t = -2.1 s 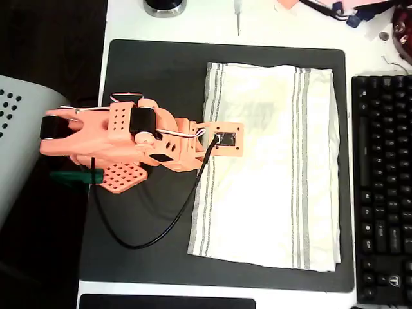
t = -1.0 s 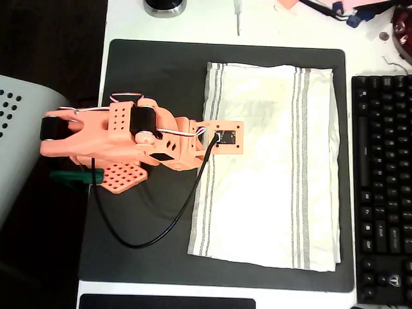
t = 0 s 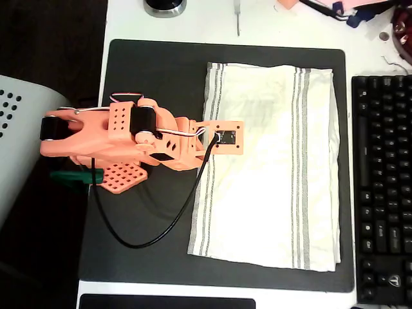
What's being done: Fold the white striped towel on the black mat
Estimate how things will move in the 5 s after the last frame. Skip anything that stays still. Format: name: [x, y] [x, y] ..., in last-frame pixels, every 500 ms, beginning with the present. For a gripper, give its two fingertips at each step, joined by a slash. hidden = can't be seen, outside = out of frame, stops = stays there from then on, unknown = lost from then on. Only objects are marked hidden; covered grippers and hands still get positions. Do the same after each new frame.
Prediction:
white striped towel: [267, 166] [267, 166] [267, 166] [267, 166] [267, 166] [267, 166] [267, 160] [266, 145] [265, 146] [267, 170] [268, 194]
orange robot gripper: [198, 158]/[198, 153] [202, 140]/[202, 135] [215, 94]/[214, 89] [232, 85]/[231, 78] [250, 79]/[249, 69] [261, 75]/[261, 66] [263, 68]/[263, 64] [266, 53]/[266, 49] [266, 70]/[267, 67] [261, 144]/[262, 140] [253, 221]/[255, 216]

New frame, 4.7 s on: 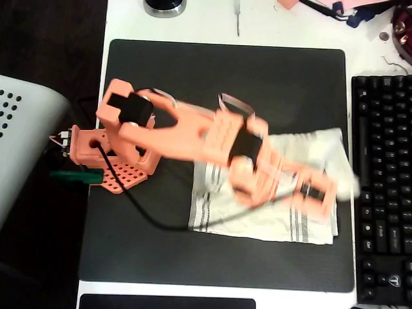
white striped towel: [270, 187] [267, 201] stops
orange robot gripper: [257, 194]/[259, 191] [248, 245]/[252, 238] [248, 200]/[252, 187] [292, 178]/[295, 167] [312, 229]/[314, 223] [300, 193]/[301, 188] [292, 170]/[293, 165] [286, 167]/[287, 162] [237, 167]/[238, 162] [215, 161]/[215, 156] [246, 160]/[246, 155]

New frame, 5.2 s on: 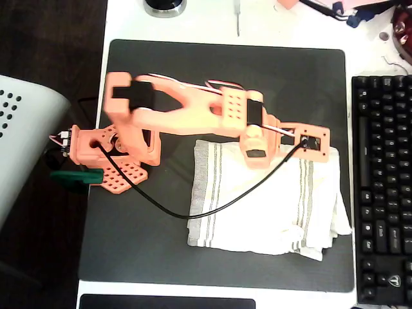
white striped towel: [267, 198] [272, 196] [274, 158] [274, 153] [274, 153] [277, 151] [283, 148] stops
orange robot gripper: [261, 163]/[262, 158] [274, 156]/[274, 151] [280, 120]/[280, 115] [270, 164]/[272, 159] [268, 207]/[271, 203] [288, 211]/[290, 206] [305, 183]/[306, 178] [259, 174]/[260, 169] [208, 161]/[208, 155] [199, 159]/[199, 154] [198, 159]/[198, 154]

